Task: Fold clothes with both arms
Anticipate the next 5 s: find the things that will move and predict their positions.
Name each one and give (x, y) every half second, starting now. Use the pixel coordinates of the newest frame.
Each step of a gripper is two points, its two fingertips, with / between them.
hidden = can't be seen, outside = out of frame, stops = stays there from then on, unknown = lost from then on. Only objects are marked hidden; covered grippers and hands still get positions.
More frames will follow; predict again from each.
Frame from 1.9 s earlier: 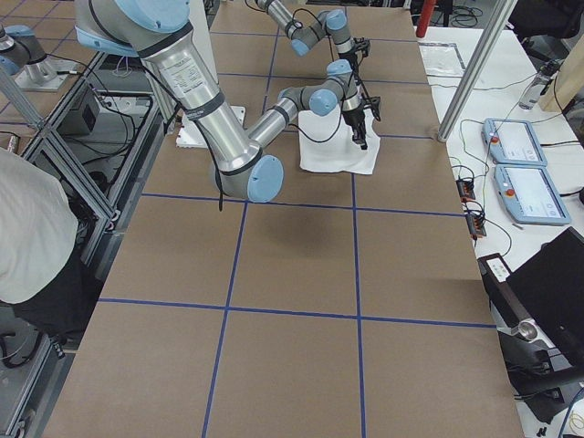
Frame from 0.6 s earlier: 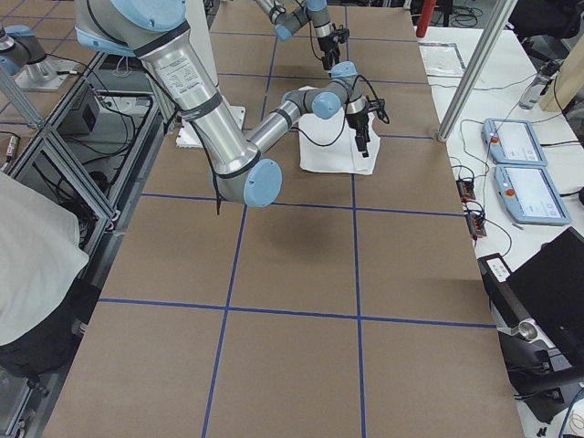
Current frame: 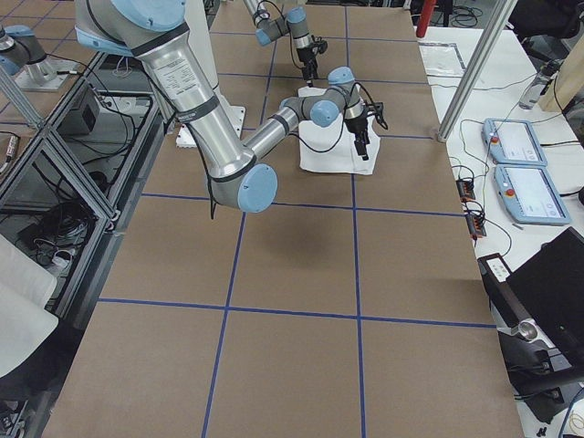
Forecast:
white cloth garment: (339, 130) (339, 130) (339, 130) (345, 126) (354, 120) (362, 113) stops
robot's left gripper: (316, 81)/(311, 89) (307, 91)/(303, 97) (305, 95)/(305, 95) (318, 86)/(318, 86) (358, 75)/(358, 75) (392, 78)/(392, 79) (399, 70)/(396, 80) (395, 64)/(390, 76) stops
robot's right gripper: (367, 145)/(366, 160) (367, 146)/(366, 160) (367, 145)/(366, 160) (366, 146)/(365, 160) (366, 145)/(365, 160) (366, 144)/(364, 159) (369, 136)/(366, 151) (375, 128)/(371, 142) (372, 134)/(368, 146) (367, 136)/(364, 146) (365, 137)/(362, 145)

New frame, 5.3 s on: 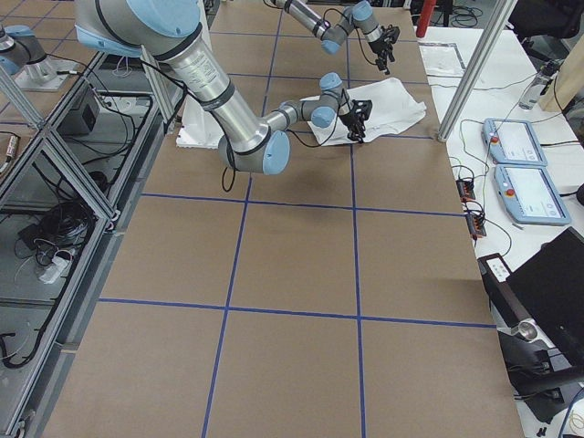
white cloth garment: (364, 112) (356, 118) (347, 124) (339, 130) stops
robot's right gripper: (364, 137)/(362, 143) (360, 134)/(360, 134) (330, 132)/(330, 133) (317, 141)/(317, 142) (329, 136)/(327, 146) (356, 127)/(352, 138) (368, 136)/(365, 146) (371, 142)/(367, 152) (374, 148)/(373, 155) (373, 163)/(377, 168) (372, 154)/(374, 162)

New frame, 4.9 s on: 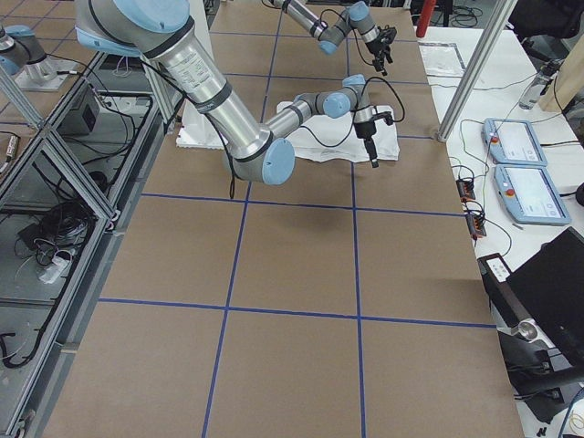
robot's right gripper: (372, 159)/(376, 167) (364, 132)/(362, 142) (355, 130)/(353, 137) (353, 137)/(352, 140) (352, 139)/(351, 143) (351, 142)/(350, 144) (352, 144)/(352, 144) (353, 148)/(353, 148) (351, 160)/(352, 161) (350, 140)/(353, 147) (332, 135)/(331, 142)

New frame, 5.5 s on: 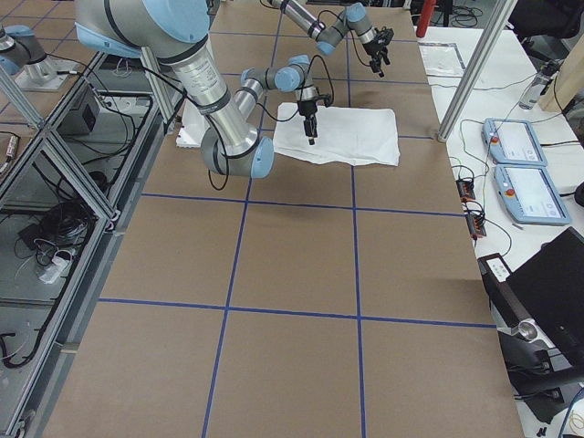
robot's left gripper: (387, 66)/(382, 78) (387, 67)/(382, 78) (387, 67)/(382, 78) (387, 67)/(382, 78) (382, 68)/(376, 78) (363, 68)/(357, 74) (323, 81)/(319, 84) (292, 97)/(291, 102) (284, 103)/(284, 109) (287, 105)/(287, 111) (287, 109)/(287, 112)
robot's right gripper: (315, 139)/(313, 145) (314, 146)/(311, 151) (311, 153)/(309, 158) (302, 164)/(301, 169) (305, 151)/(304, 160) (300, 145)/(299, 162) (292, 158)/(288, 180) (291, 155)/(283, 175) (293, 147)/(284, 166) stops

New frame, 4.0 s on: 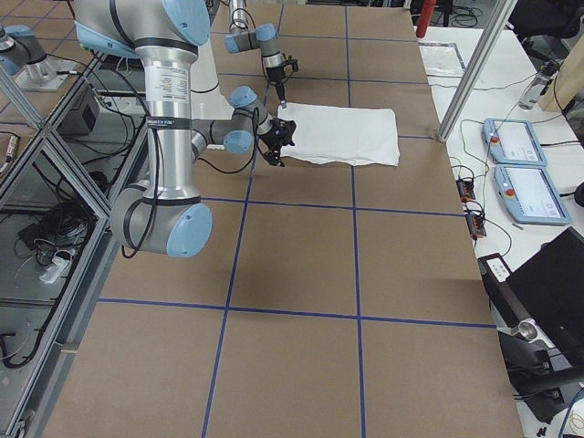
robot's right gripper: (293, 147)/(284, 166) (292, 146)/(283, 165) (291, 146)/(282, 165) (289, 146)/(280, 165) (286, 141)/(275, 158) (287, 139)/(273, 153) (283, 140)/(269, 150) (282, 143)/(268, 151) (283, 143)/(270, 151) (284, 144)/(274, 150) (283, 147)/(281, 148)

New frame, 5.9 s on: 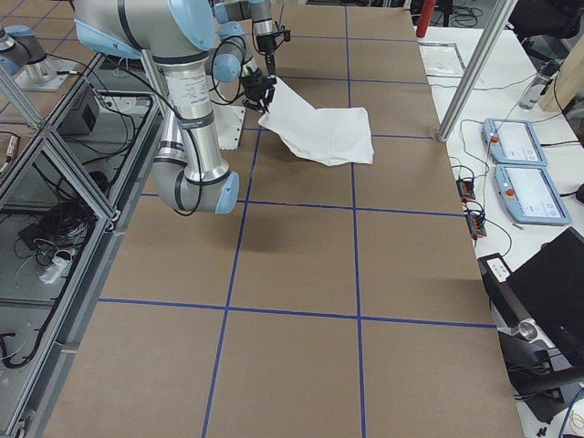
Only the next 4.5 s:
robot's left gripper: (274, 85)/(274, 85) (274, 74)/(274, 74) (307, 84)/(307, 84) (328, 99)/(328, 99) (333, 108)/(333, 109) (335, 111)/(335, 111) (347, 91)/(343, 100) (355, 80)/(349, 89) stops
robot's right gripper: (268, 115)/(267, 116) (273, 106)/(272, 107) (305, 113)/(303, 114) (327, 129)/(326, 130) (336, 137)/(335, 138) (338, 140)/(337, 141) (343, 125)/(334, 135) (332, 123)/(322, 137) (349, 122)/(339, 136) (352, 132)/(341, 143)

